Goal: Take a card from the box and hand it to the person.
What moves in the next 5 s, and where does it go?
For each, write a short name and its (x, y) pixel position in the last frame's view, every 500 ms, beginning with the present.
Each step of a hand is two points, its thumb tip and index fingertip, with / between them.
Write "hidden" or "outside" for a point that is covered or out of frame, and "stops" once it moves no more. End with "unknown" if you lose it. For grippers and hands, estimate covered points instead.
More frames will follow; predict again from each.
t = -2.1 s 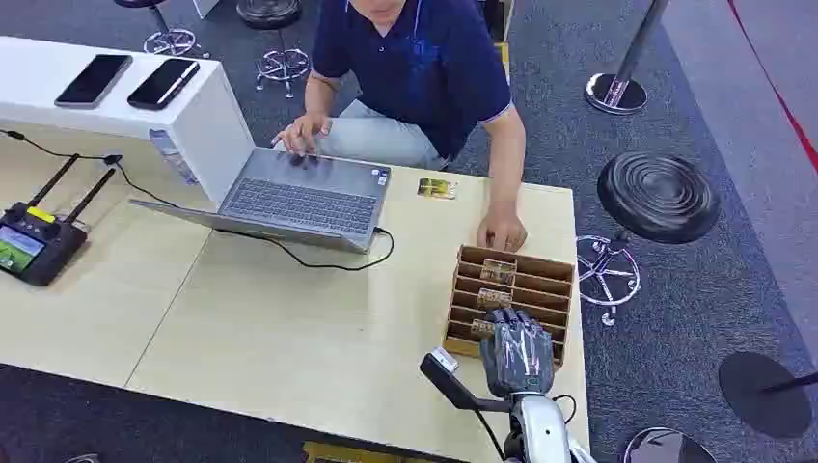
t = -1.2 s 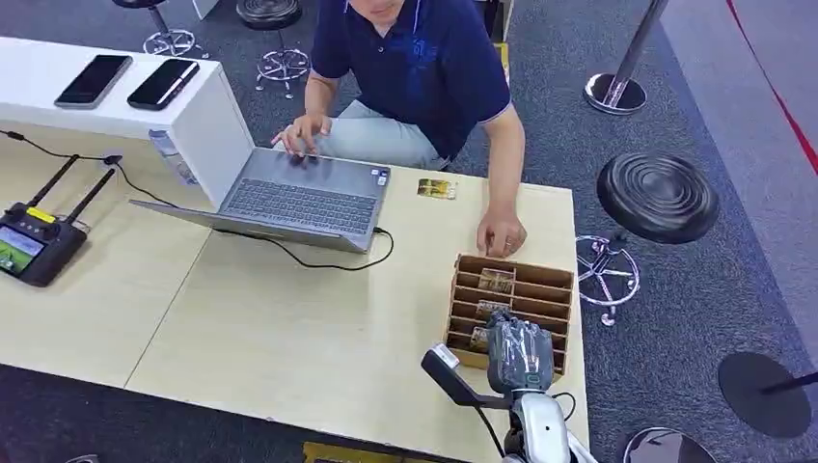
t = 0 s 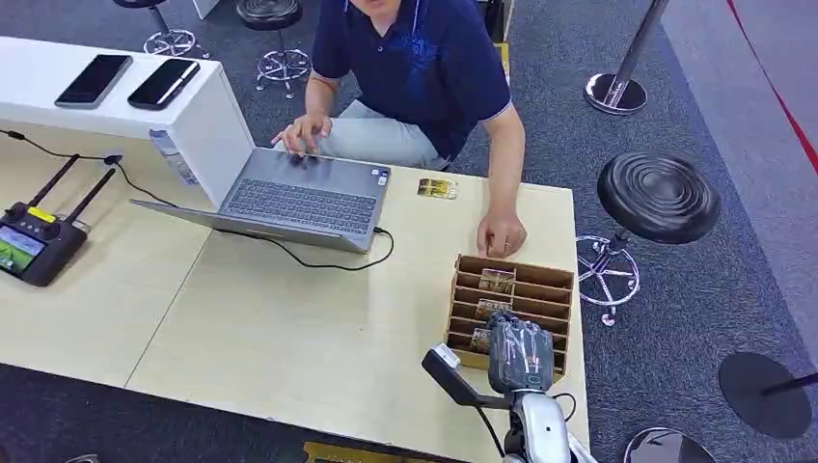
robot hand: (493, 340)/(493, 317) (484, 336)/(500, 293) (484, 333)/(497, 287) (488, 320)/(499, 278) (489, 313)/(509, 251) (475, 322)/(478, 302) (475, 328)/(478, 311) (474, 335)/(479, 315) (473, 343)/(483, 307) stops
human hand on the right: (482, 252)/(495, 256) (481, 246)/(495, 252) (481, 246)/(495, 253) (484, 247)/(499, 252) (502, 244)/(519, 248) (516, 254)/(536, 266) (528, 256)/(555, 265) (538, 257)/(571, 265) stops

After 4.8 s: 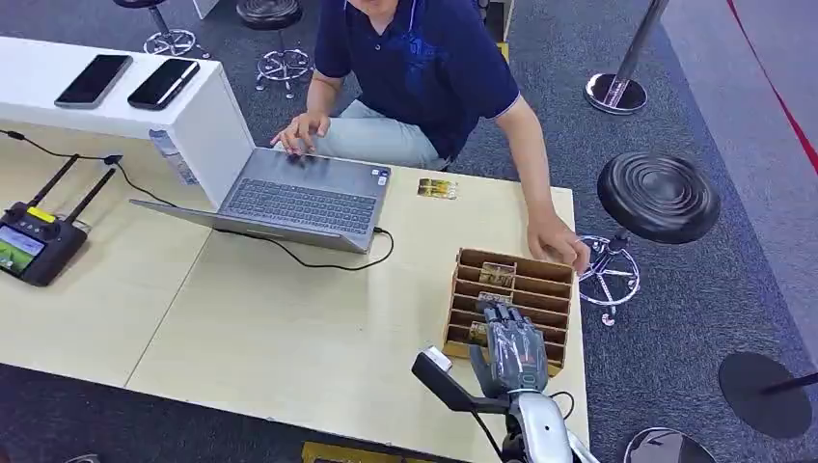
gold printed card: (486, 333) (487, 335) (488, 338) (488, 339) (488, 339) (488, 339) (488, 339) (489, 342) (490, 341) (494, 326) (502, 272)
robot hand: (474, 345)/(488, 307) (479, 342)/(486, 312) (479, 341)/(487, 311) (481, 339)/(490, 308) (483, 337)/(495, 304) (482, 340)/(497, 310) (482, 348)/(490, 320) (483, 348)/(488, 327) (485, 344)/(487, 328) (489, 328)/(492, 314) (504, 273)/(508, 260)
human hand on the right: (538, 257)/(570, 265) (537, 258)/(569, 266) (537, 259)/(568, 267) (537, 260)/(567, 267) (537, 260)/(567, 267) (537, 260)/(566, 267) (537, 261)/(566, 267) (538, 263)/(565, 269) (539, 264)/(564, 269) (531, 256)/(558, 263) (489, 227)/(521, 236)

